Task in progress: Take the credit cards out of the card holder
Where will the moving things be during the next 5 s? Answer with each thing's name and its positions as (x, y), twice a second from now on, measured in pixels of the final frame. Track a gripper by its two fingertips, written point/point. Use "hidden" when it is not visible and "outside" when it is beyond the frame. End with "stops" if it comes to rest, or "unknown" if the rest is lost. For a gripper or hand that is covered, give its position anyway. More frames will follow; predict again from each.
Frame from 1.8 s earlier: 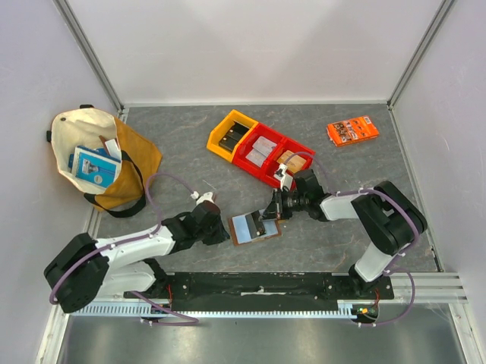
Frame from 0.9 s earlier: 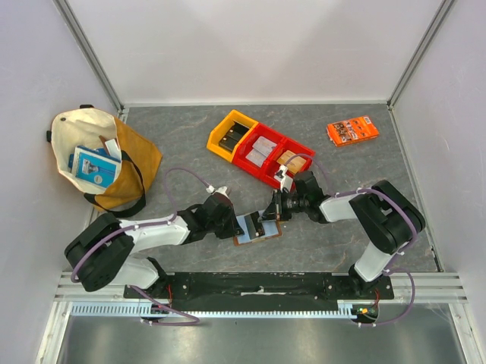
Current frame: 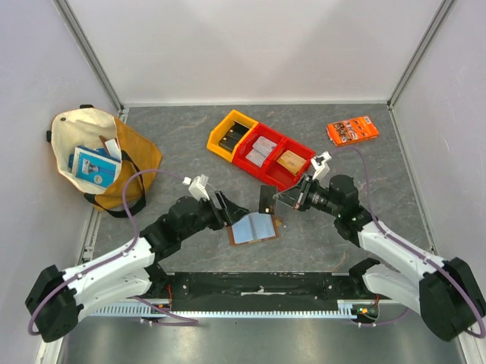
black credit card: (267, 199) (269, 195) (271, 190) (266, 200) (260, 212) (256, 220) (253, 225) (253, 208) (251, 198) (249, 190) (244, 190)
robot's left gripper: (235, 214)/(248, 211) (251, 206)/(260, 206) (264, 203)/(266, 203) (258, 202)/(258, 202) (248, 218)/(248, 218) (241, 226)/(241, 226) (238, 230)/(238, 230) (219, 198)/(233, 214) (228, 199)/(239, 203) (240, 193)/(244, 195) (246, 194)/(246, 194)
robot's right gripper: (274, 196)/(274, 196) (279, 188)/(279, 188) (278, 189)/(278, 189) (276, 185)/(285, 181) (280, 202)/(290, 180) (265, 223)/(263, 205) (258, 222)/(257, 221) (261, 206)/(261, 206) (260, 197)/(260, 197) (258, 193)/(258, 193) (256, 194)/(256, 194)

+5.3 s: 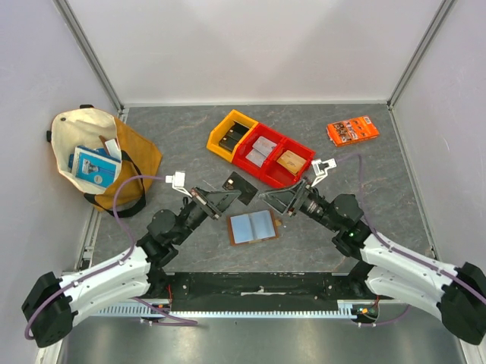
black credit card: (240, 188) (220, 146) (225, 134) (229, 130) (231, 134) stops
robot's left gripper: (239, 190)/(239, 190) (218, 149)/(218, 149) (226, 127)/(226, 127) (229, 129)/(229, 129) (233, 134)/(234, 132) (225, 143)/(231, 135) (219, 149)/(231, 138) (240, 209)/(251, 208) (244, 228)/(247, 228) (241, 234)/(241, 234) (244, 234)/(244, 234)
robot's right gripper: (259, 194)/(264, 191) (283, 185)/(300, 179) (290, 190)/(311, 185) (287, 189)/(310, 182) (287, 189)/(310, 182) (288, 188)/(311, 181) (283, 189)/(306, 182) (263, 211)/(282, 206) (263, 216)/(271, 214) (262, 219)/(268, 217) (257, 222)/(261, 221)

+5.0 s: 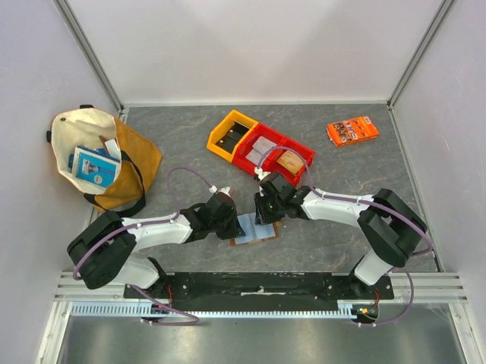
robot's left gripper: (244, 234)/(244, 234) (239, 235)/(239, 235) (236, 235)/(236, 235) (239, 234)/(239, 234) (239, 235)/(239, 235) (236, 236)/(236, 236) (236, 236)/(236, 236) (237, 235)/(237, 235) (237, 235)/(237, 235) (238, 235)/(238, 235) (226, 239)/(226, 239)
robot's right gripper: (256, 222)/(260, 221) (260, 214)/(266, 212) (263, 220)/(269, 218) (264, 220)/(265, 220) (251, 223)/(252, 223) (261, 216)/(269, 213) (261, 219)/(269, 216) (261, 220)/(267, 218) (262, 219)/(264, 219) (250, 225)/(250, 225) (235, 227)/(236, 227)

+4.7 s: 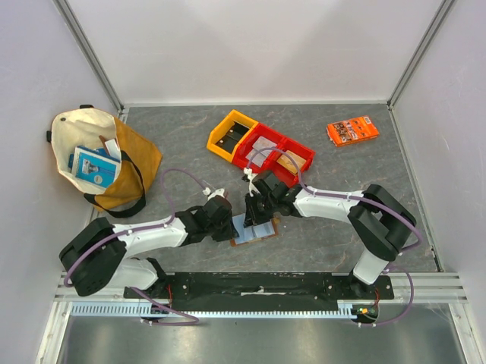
robot's left gripper: (238, 235)/(238, 235) (225, 237)/(225, 237) (223, 239)/(223, 239) (224, 239)/(224, 239) (225, 239)/(225, 239) (226, 239)/(226, 239) (226, 239)/(226, 239) (226, 239)/(226, 239) (227, 240)/(227, 240) (227, 240)/(227, 240) (229, 240)/(234, 240)
robot's right gripper: (245, 225)/(245, 225) (232, 223)/(236, 221) (252, 212)/(261, 207) (254, 217)/(262, 211) (255, 217)/(259, 214) (248, 221)/(254, 218) (252, 212)/(260, 206) (254, 216)/(262, 210) (255, 217)/(260, 212) (254, 218)/(257, 216) (251, 221)/(254, 219)

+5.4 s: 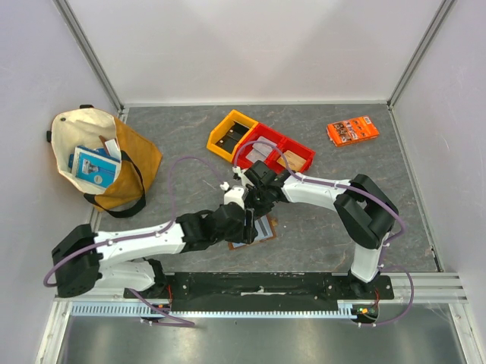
robot's left gripper: (241, 230)/(256, 233) (239, 233)/(243, 234) (237, 236)/(237, 236) (234, 235)/(236, 235) (228, 230)/(231, 230) (239, 232)/(239, 232) (233, 234)/(233, 234) stops
robot's right gripper: (250, 220)/(253, 218) (249, 220)/(252, 219) (252, 220)/(258, 218) (245, 224)/(249, 223) (230, 231)/(237, 229) (232, 230)/(239, 227) (251, 216)/(260, 212) (254, 220)/(263, 216) (255, 220)/(261, 218) (251, 220)/(261, 215) (250, 220)/(258, 217)

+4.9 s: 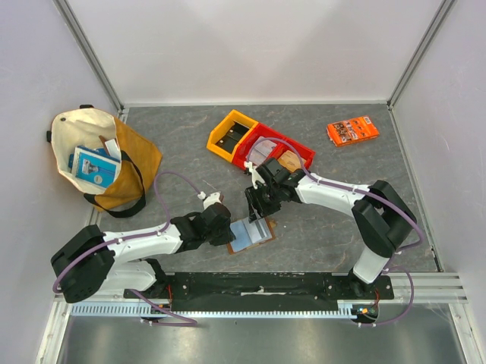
silver credit card: (257, 230) (247, 234) (240, 237) (240, 236) (240, 236) (240, 236) (241, 235) (240, 236) (241, 236) (241, 235) (249, 232)
robot's right gripper: (250, 221)/(259, 217) (242, 223)/(250, 219) (235, 228)/(243, 224) (252, 218)/(262, 213) (251, 212)/(258, 209) (244, 225)/(248, 224) (243, 225)/(245, 225) (245, 226)/(245, 226) (245, 226)/(245, 226) (246, 225)/(246, 225) (254, 221)/(254, 221)

